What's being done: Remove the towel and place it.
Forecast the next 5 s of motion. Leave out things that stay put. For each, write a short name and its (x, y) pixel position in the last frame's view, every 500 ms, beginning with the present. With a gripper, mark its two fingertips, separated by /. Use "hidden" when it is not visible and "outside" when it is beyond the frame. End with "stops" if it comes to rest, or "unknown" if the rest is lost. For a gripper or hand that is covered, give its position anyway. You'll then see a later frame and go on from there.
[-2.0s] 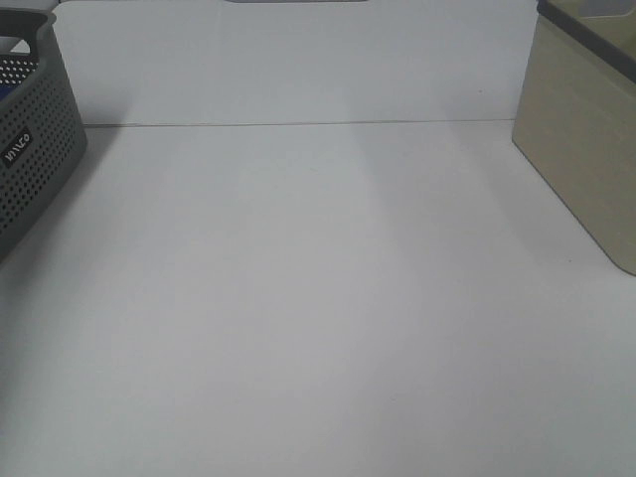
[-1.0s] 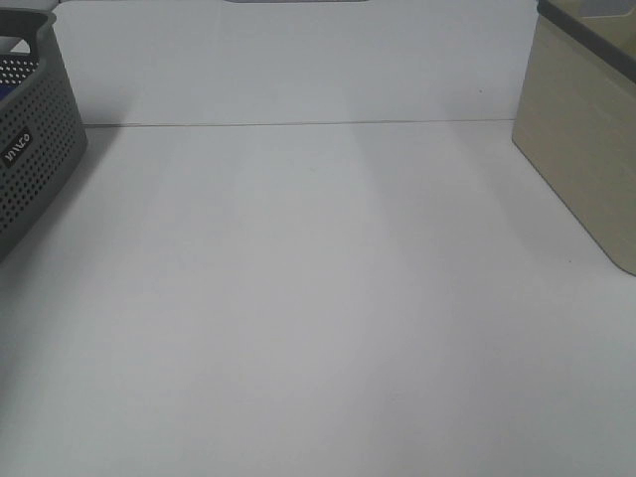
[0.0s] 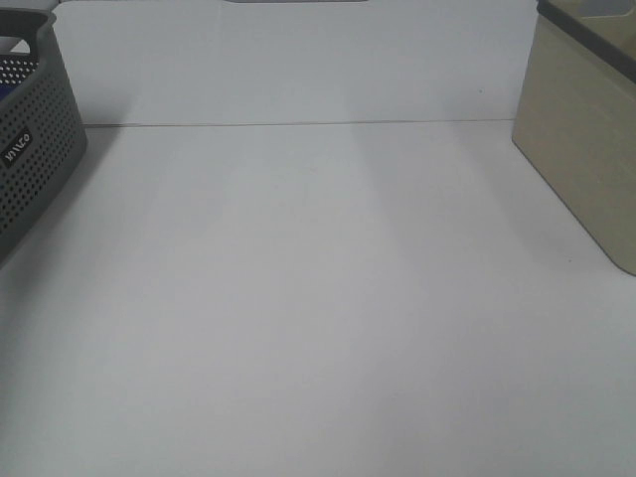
blue towel: (5, 91) (5, 91) (5, 91) (9, 91) (28, 88) (102, 75) (145, 79) (154, 81) (154, 81) (159, 80) (175, 74)
right gripper: outside outside outside outside (588, 231)/(538, 250) (488, 140)/(449, 169) (396, 98)/(360, 125) (304, 120)/(272, 140) (238, 147)/(219, 157) (238, 145)/(234, 148) (289, 132)/(287, 136)

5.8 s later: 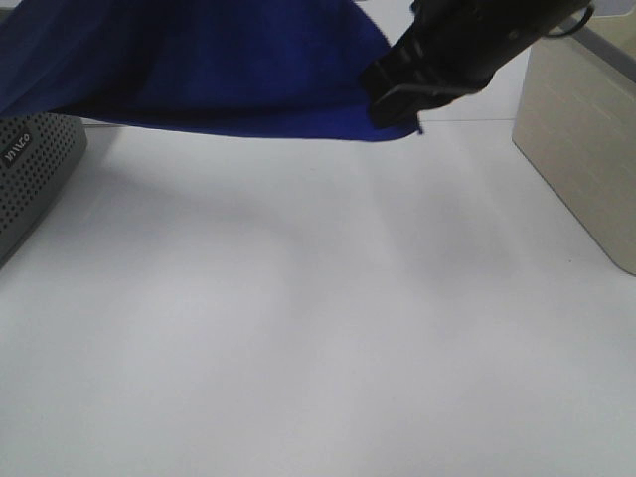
blue towel: (201, 66) (230, 70) (373, 104) (307, 98) (329, 106) (329, 104) (312, 88) (295, 73) (295, 73) (298, 77) (293, 90)

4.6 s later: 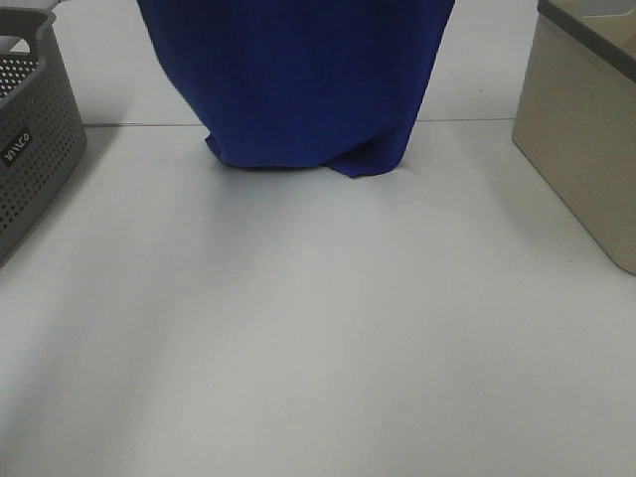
blue towel: (298, 78) (290, 90) (283, 96) (289, 119) (295, 158) (288, 137) (281, 121) (295, 111) (308, 96) (281, 85) (274, 79)
right gripper: outside outside outside (546, 30)/(552, 34) (572, 76)/(578, 81) outside outside outside outside outside outside

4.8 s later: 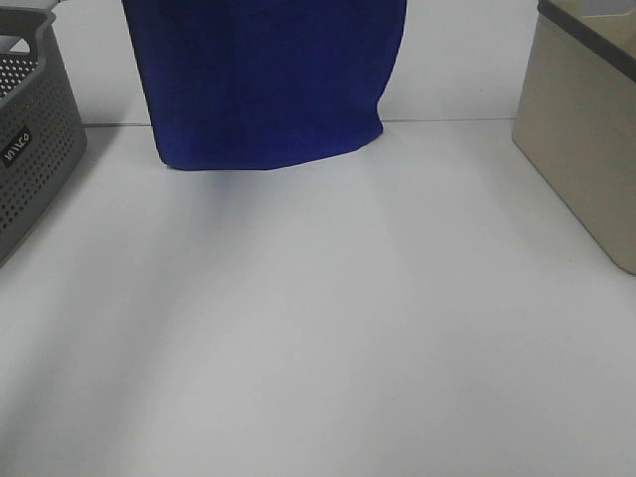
blue towel: (265, 78) (279, 83) (285, 95) (290, 113) (294, 132) (301, 225) (305, 324) (307, 356) stops
left gripper: outside outside outside outside outside (11, 166)/(6, 171) (22, 358)/(16, 364) (24, 463)/(18, 469) outside outside outside
right gripper: outside outside outside outside (592, 10)/(598, 14) (581, 128)/(587, 134) (578, 328)/(584, 334) (582, 459)/(588, 465) outside outside outside

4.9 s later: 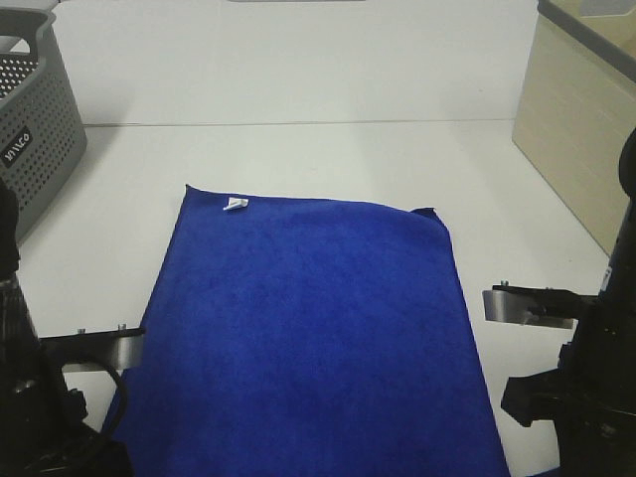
left gripper: outside outside outside outside outside outside outside (161, 184)/(104, 181) (186, 190)/(136, 190) (195, 211)/(150, 210) (203, 215)/(158, 213)
right gripper: outside outside outside outside outside (447, 353)/(514, 361) (448, 272)/(512, 281) (448, 191)/(510, 202) (437, 191)/(493, 200) (425, 222)/(477, 231) (420, 221)/(471, 232)

